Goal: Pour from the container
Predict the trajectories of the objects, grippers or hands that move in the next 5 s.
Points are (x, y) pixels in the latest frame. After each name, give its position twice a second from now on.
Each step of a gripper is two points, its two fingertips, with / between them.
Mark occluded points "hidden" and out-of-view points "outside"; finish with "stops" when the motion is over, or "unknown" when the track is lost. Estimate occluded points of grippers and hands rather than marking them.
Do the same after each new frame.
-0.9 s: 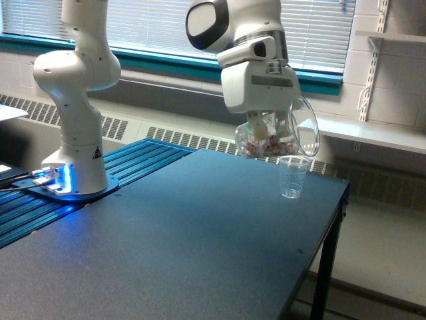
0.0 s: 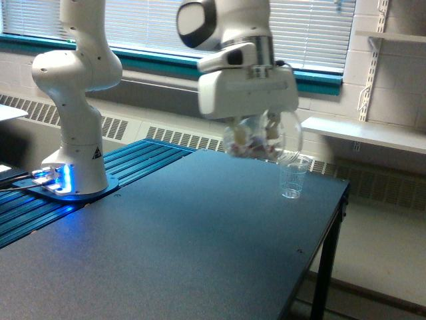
clear plastic cup: (262, 137) (267, 130) (273, 122) (275, 118) (271, 123) (270, 128) (274, 126) (274, 128) (278, 129) (280, 131) (283, 132)
red and white wrapped candies: (254, 148) (260, 139) (267, 131) (269, 125) (265, 128) (265, 133) (270, 132) (271, 133) (274, 134) (278, 137) (280, 138)
gripper: (254, 144)/(258, 143) (287, 118)/(289, 117) (276, 119)/(278, 118) (272, 120)/(274, 119) (267, 124)/(268, 123) (265, 130)/(266, 130) (272, 126)/(273, 125) (270, 129)/(272, 128) (273, 129)/(275, 128) (275, 130)/(277, 130) (277, 131)/(279, 131)

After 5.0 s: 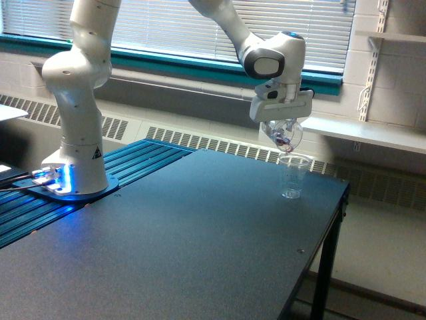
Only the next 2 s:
red and white wrapped candies: (280, 138) (282, 139) (285, 148) (291, 175) (294, 188)

